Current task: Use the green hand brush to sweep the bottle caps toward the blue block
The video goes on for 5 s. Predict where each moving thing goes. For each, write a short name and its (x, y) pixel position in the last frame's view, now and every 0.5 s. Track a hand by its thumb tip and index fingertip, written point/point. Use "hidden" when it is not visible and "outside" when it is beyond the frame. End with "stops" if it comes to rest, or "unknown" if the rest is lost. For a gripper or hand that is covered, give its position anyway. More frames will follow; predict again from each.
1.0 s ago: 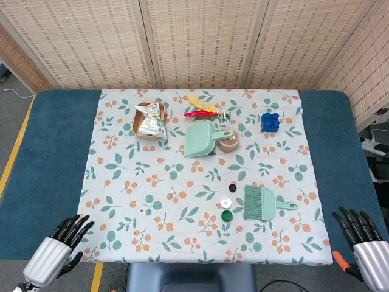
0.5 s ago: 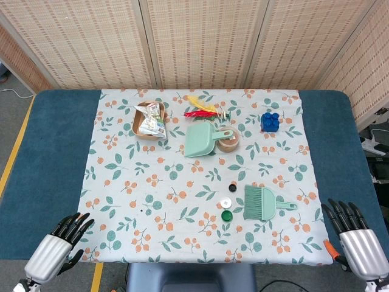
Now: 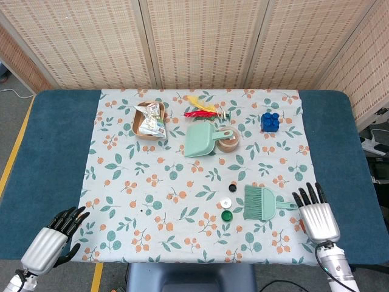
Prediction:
green hand brush: (268, 203) (268, 203) (268, 203) (268, 203) (268, 205) (266, 205) (260, 205) (251, 212) (230, 219) (225, 212) (232, 204)
right robot hand: (301, 221)/(293, 193) (290, 214)/(286, 194) (287, 212)/(283, 194) (284, 210)/(281, 194) (282, 210)/(279, 195) (281, 210)/(277, 195) (279, 209)/(273, 195) (272, 209)/(266, 196) (250, 207)/(247, 197) (244, 200)/(239, 192) (251, 190)/(247, 182)

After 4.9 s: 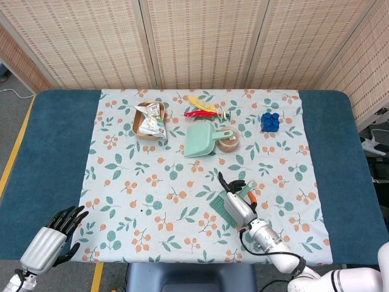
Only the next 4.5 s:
green hand brush: (230, 206) (239, 195) (247, 184) (258, 176) (278, 167) (294, 156) (284, 159) (269, 204) stops
right robot hand: (249, 192)/(245, 184) (259, 182)/(255, 174) (266, 172)/(263, 164) (277, 165)/(274, 157) (298, 156)/(296, 148) (313, 149)/(309, 140) (299, 156)/(290, 146) (283, 208)/(278, 193) (279, 212)/(274, 196) (289, 226)/(291, 191)

